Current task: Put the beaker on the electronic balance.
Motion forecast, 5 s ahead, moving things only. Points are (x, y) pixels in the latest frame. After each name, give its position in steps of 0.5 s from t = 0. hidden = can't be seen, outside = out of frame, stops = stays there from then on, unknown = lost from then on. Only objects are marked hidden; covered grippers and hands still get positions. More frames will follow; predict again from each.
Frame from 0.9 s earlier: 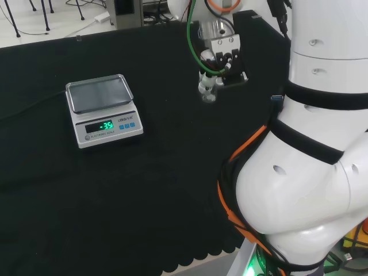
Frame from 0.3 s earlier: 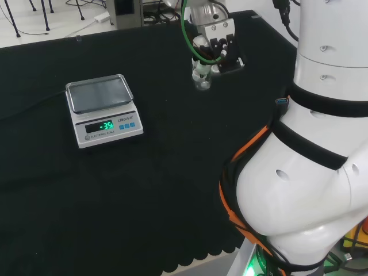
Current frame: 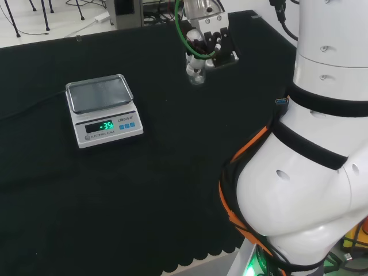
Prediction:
small clear glass beaker: (196, 75) (182, 71) (167, 70) (152, 68) (136, 71) (120, 75) (106, 80) (99, 84) (100, 85) (102, 87) (103, 89)
robot's hand: (191, 67) (176, 63) (162, 62) (147, 60) (128, 61) (118, 68) (101, 70) (89, 76) (92, 78) (94, 79) (95, 81)

